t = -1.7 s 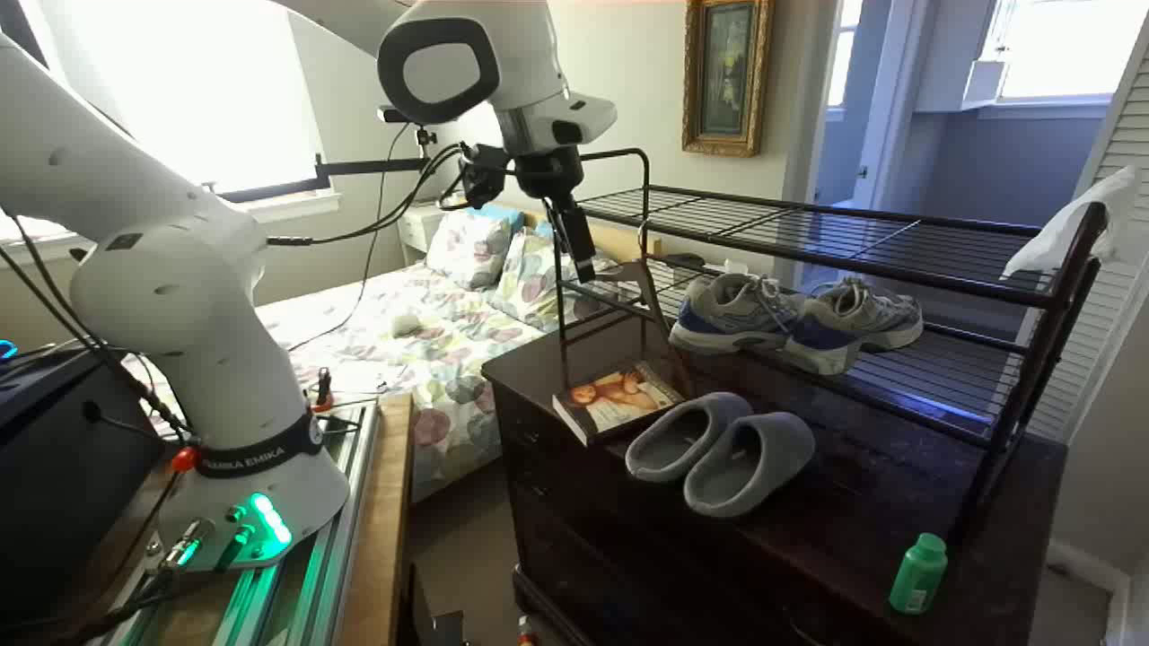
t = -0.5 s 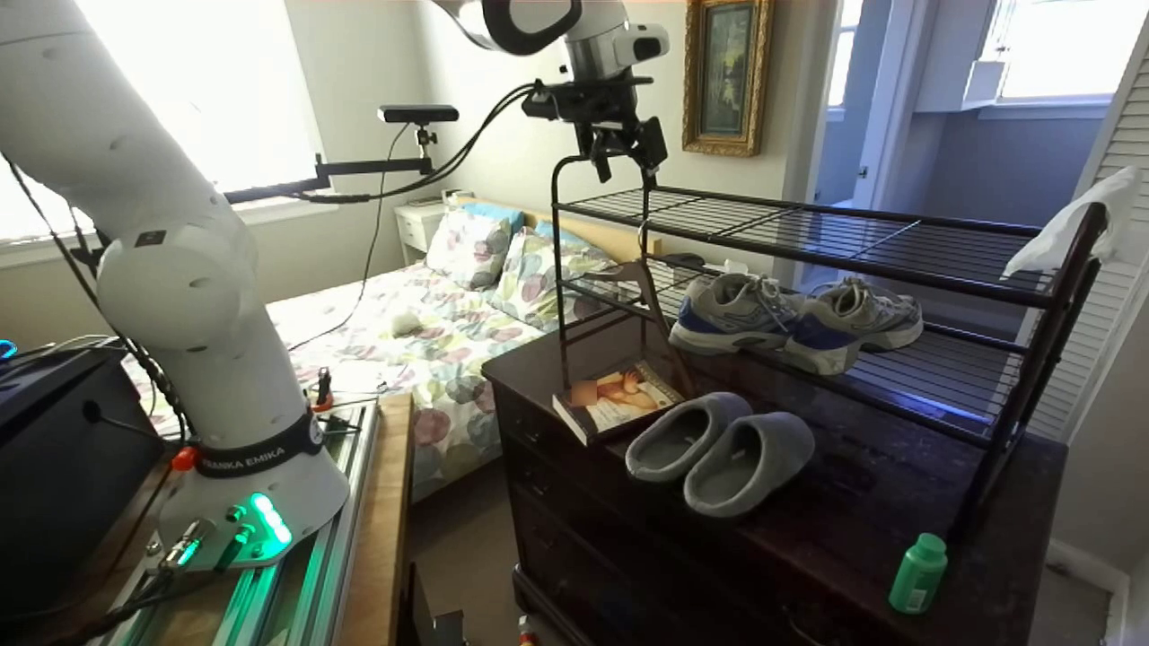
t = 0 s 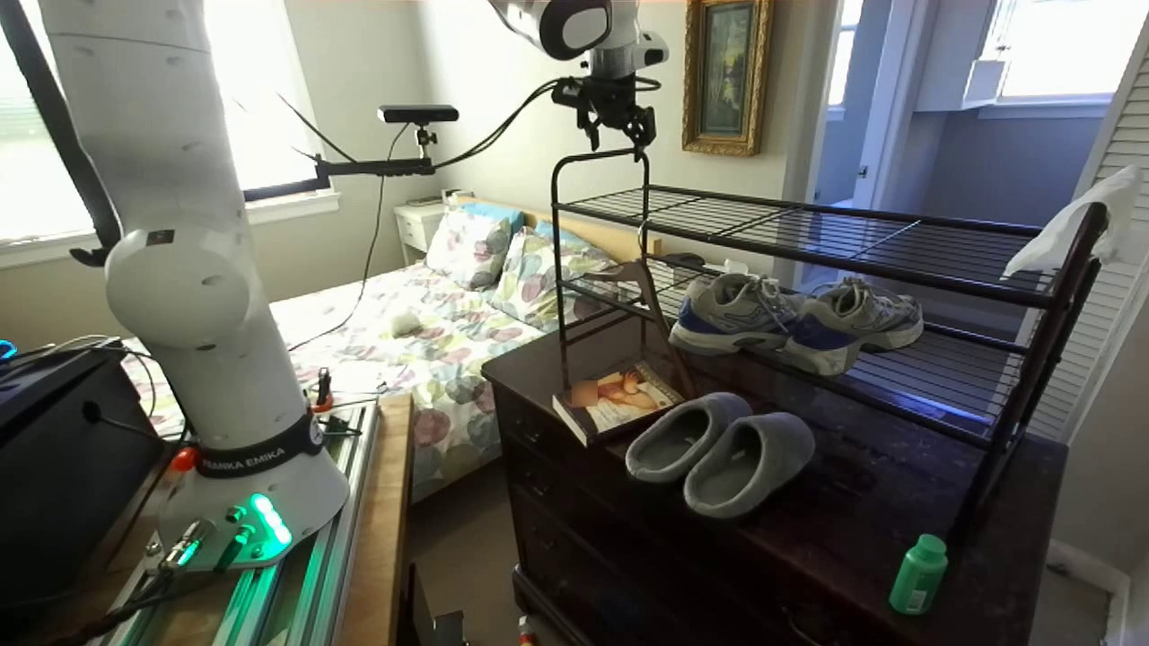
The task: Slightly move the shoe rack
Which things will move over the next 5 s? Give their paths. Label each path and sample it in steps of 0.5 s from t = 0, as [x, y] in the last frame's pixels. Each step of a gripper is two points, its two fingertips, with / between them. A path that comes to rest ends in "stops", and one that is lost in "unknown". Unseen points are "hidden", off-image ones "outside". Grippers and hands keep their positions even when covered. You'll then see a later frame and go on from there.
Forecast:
gripper: [638, 161]/[598, 151] [642, 119]/[606, 103] [657, 122]/[623, 104] [652, 132]/[624, 106] [637, 148]/[617, 116] [626, 173]/[612, 138] [618, 181]/[602, 146] [610, 173]/[597, 137] [614, 164]/[603, 127] [612, 160]/[606, 134] [610, 157]/[609, 150]

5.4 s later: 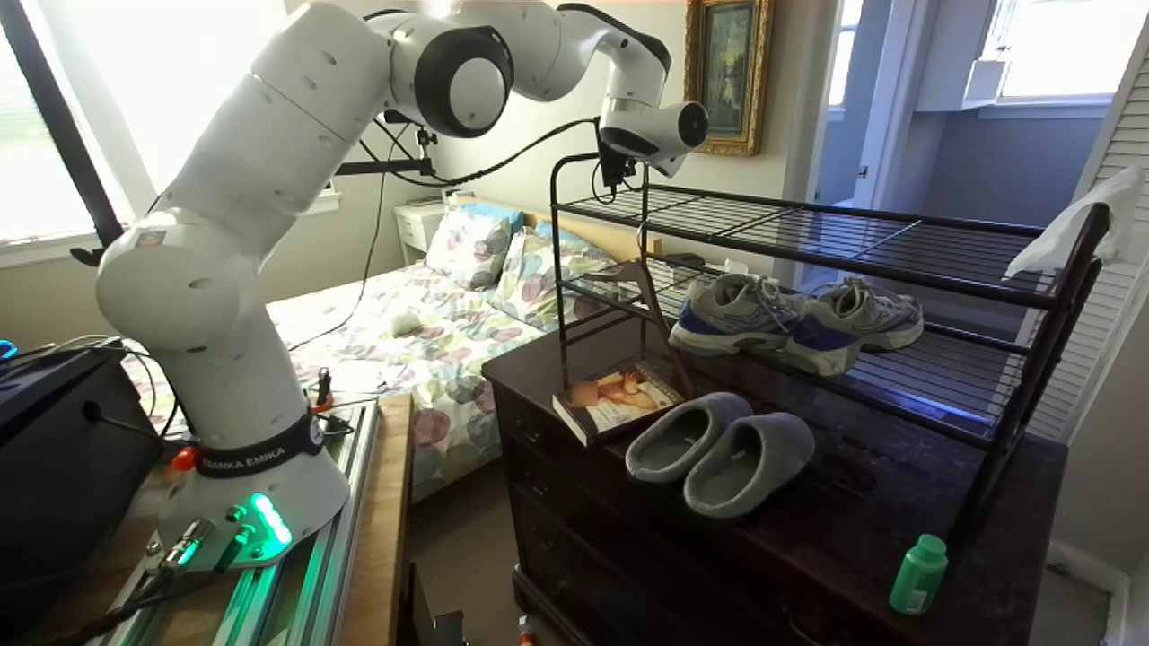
black metal shoe rack: [808, 301] [796, 300] [789, 297] [781, 294] [783, 295] [785, 297] stops
gray and blue sneaker: [849, 325] [837, 323] [830, 320] [823, 318] [825, 319] stops
brown wooden hanger: [646, 296] [638, 298] [632, 297] [627, 296] [627, 296] [627, 296] [627, 296] [623, 304] stops
white cloth: [1075, 226] [1059, 224] [1050, 223] [1042, 223] [1048, 223] [1054, 224] [1061, 224] [1056, 224] stops
gripper: [609, 155]/[609, 153] [591, 154]/[590, 152] [584, 148]/[583, 146] [577, 148]/[576, 146] [568, 146]/[568, 144] [574, 134]/[574, 132] [575, 148]/[574, 146] [571, 160]/[571, 158] [571, 162]/[571, 160] [584, 168]/[581, 154] [595, 156]/[583, 122]

